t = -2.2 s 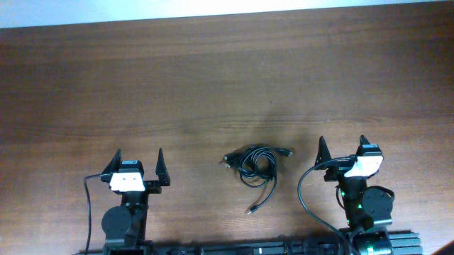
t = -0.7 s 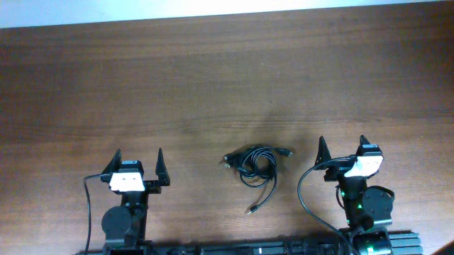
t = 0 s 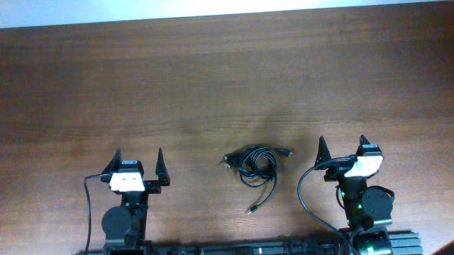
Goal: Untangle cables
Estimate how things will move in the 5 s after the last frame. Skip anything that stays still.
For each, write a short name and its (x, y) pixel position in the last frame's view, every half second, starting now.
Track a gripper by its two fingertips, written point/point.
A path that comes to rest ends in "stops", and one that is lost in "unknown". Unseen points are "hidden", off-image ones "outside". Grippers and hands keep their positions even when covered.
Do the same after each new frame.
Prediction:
robot's left gripper: (121, 150)/(160, 149) (121, 150)/(160, 149) (121, 150)/(160, 149) (128, 151)/(166, 153) (139, 133)/(176, 141) (173, 108)/(204, 123) (214, 139)/(237, 161) (226, 148)/(247, 170) (235, 143)/(255, 168) (235, 134)/(256, 159) (232, 138)/(252, 163)

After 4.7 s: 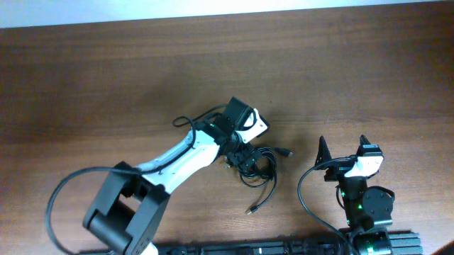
tangled black cable bundle: (256, 166) (255, 169) (255, 173) (253, 174) (257, 155) (265, 135) (269, 115) (272, 100) (277, 103) (281, 106) (285, 109)
robot's left gripper: (236, 134)/(256, 159) (227, 144)/(247, 168) (222, 152)/(242, 176) (233, 151)/(248, 169) (249, 158)/(250, 158) (258, 123)/(258, 124) (260, 96)/(261, 97) (252, 88)/(253, 88) (265, 94)/(266, 94) (276, 100)/(277, 101) (270, 101)/(270, 102)
robot's right gripper: (322, 137)/(359, 136) (322, 137)/(359, 136) (322, 137)/(359, 136) (322, 137)/(359, 136) (322, 137)/(359, 136) (322, 137)/(359, 136) (317, 138)/(352, 134) (325, 156)/(361, 149) (291, 150)/(314, 131) (279, 148)/(295, 131) (277, 142)/(292, 130)

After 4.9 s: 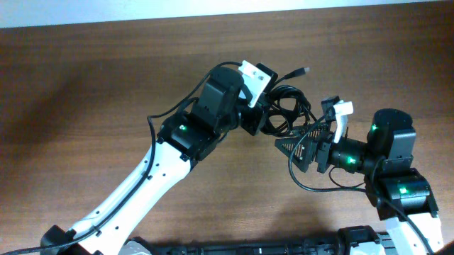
tangled black cable bundle: (285, 108) (286, 111) (290, 112) (294, 115) (293, 115) (292, 114) (291, 113) (291, 112) (294, 113) (294, 113) (284, 109)
robot's left gripper: (272, 100)/(273, 100) (271, 102)/(271, 103) (280, 104)/(281, 105) (285, 107)/(285, 108) (290, 108)/(291, 109) (280, 106)/(280, 107) (280, 106)/(281, 106) (281, 105)/(282, 105) (288, 105)/(288, 106) (278, 103)/(279, 103) (266, 103)/(266, 103)
robot's right gripper: (277, 142)/(293, 130) (279, 138)/(296, 128) (280, 138)/(299, 128) (285, 135)/(301, 128) (288, 134)/(299, 129) (294, 131)/(294, 131) (291, 132)/(294, 130) (291, 130)/(291, 130) (291, 131)/(291, 130) (291, 127)/(291, 127) (288, 126)/(294, 122)

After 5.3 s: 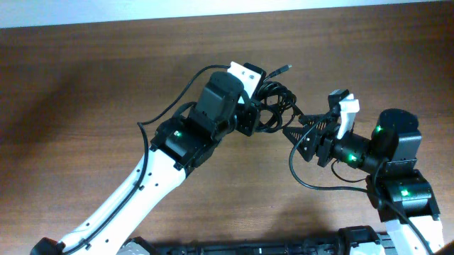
tangled black cable bundle: (273, 105) (277, 117) (279, 126) (273, 121) (268, 114) (265, 109) (268, 108) (271, 107) (268, 109) (260, 113) (252, 107)
robot's left gripper: (257, 98)/(258, 98) (261, 103)/(261, 104) (273, 113)/(273, 113) (268, 97)/(268, 98) (258, 88)/(258, 88) (250, 84)/(251, 84) (243, 79)/(243, 79) (260, 85)/(260, 85) (249, 84)/(250, 84) (234, 93)/(234, 93) (226, 95)/(226, 95)
robot's right gripper: (285, 130)/(298, 119) (290, 120)/(307, 110) (295, 119)/(296, 118) (291, 124)/(291, 124) (288, 133)/(288, 133) (288, 138)/(288, 137) (287, 136)/(297, 126) (292, 128)/(298, 124) (290, 131)/(290, 131) (284, 137)/(284, 137) (286, 137)/(286, 137)

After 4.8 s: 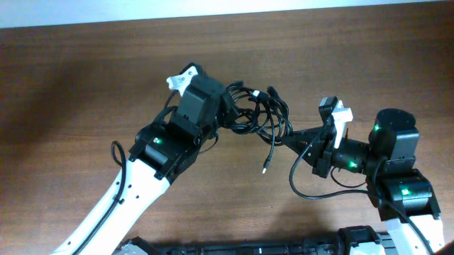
tangled black cable bundle: (258, 114) (242, 96) (245, 98) (270, 110) (270, 109) (268, 172) (267, 191) (267, 191) (267, 191) (267, 191) (259, 192)
robot's left gripper: (227, 96)/(227, 96) (220, 81)/(220, 81) (224, 77)/(225, 77) (255, 85)/(256, 85) (261, 83)/(261, 83) (235, 75)/(270, 93) (226, 99)/(253, 130) (217, 103)/(243, 134) (201, 94)/(234, 116) (181, 89)/(217, 103) (181, 88)/(218, 102)
robot's right gripper: (285, 138)/(285, 138) (290, 144)/(290, 144) (289, 140)/(299, 134) (287, 137)/(301, 127) (294, 132)/(294, 132) (287, 139)/(287, 139) (283, 148)/(295, 134) (281, 173)/(299, 176) (269, 184)/(289, 188) (262, 189)/(282, 192) (260, 195)/(268, 195)

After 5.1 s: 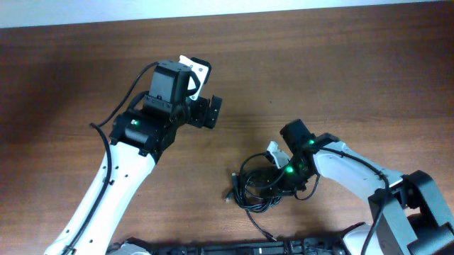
tangled black cable bundle: (257, 192) (256, 194) (252, 143) (261, 125) (255, 123) (254, 128) (256, 133) (253, 130) (250, 124) (249, 125) (251, 130)
robot's left gripper: (181, 88)/(218, 102) (181, 88)/(218, 101) (186, 90)/(222, 103) (211, 94)/(240, 116) (223, 96)/(247, 128) (226, 97)/(247, 127) (225, 98)/(247, 127) (208, 100)/(232, 123) (220, 102)/(237, 126) (231, 116)/(231, 116) (224, 103)/(239, 130)
robot's right gripper: (262, 196)/(266, 196) (263, 197)/(263, 197) (259, 147)/(259, 147) (272, 124)/(272, 124) (263, 125)/(263, 125) (255, 133)/(255, 133) (255, 131)/(255, 131) (257, 112)/(257, 112) (252, 119)/(252, 119) stops

